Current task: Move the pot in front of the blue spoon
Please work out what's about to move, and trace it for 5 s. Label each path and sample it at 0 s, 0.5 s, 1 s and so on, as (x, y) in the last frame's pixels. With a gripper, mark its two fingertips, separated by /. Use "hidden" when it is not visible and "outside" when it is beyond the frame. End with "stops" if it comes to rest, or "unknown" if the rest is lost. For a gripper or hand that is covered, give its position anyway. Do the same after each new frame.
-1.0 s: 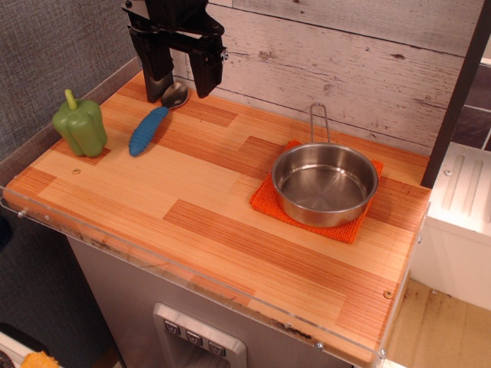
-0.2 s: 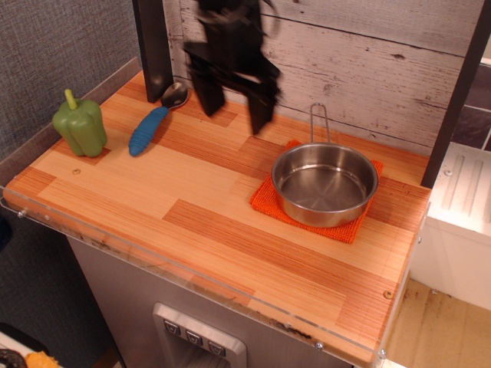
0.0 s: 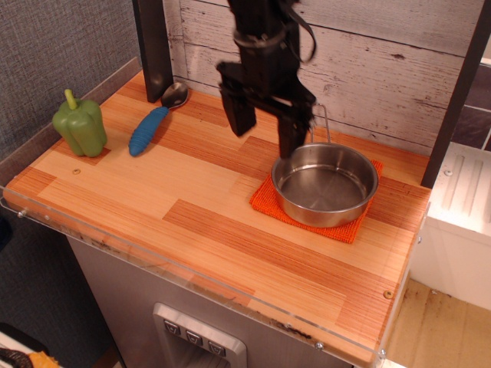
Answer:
steel pot: (325, 182) (325, 182) (325, 182) (323, 182) (307, 124) (202, 131) (171, 161) (149, 189) (145, 185) (145, 191) (145, 195)
orange cloth: (318, 191) (318, 191) (318, 191) (323, 199) stops
black robot gripper: (240, 135)/(286, 157) (250, 161)/(294, 185) (264, 175)/(283, 186) (270, 169)/(278, 174) (252, 120)/(259, 123) (153, 122)/(160, 125) (125, 147)/(132, 151) (103, 174)/(110, 179) (97, 171)/(106, 176) (88, 168)/(111, 175) (83, 166)/(114, 175)

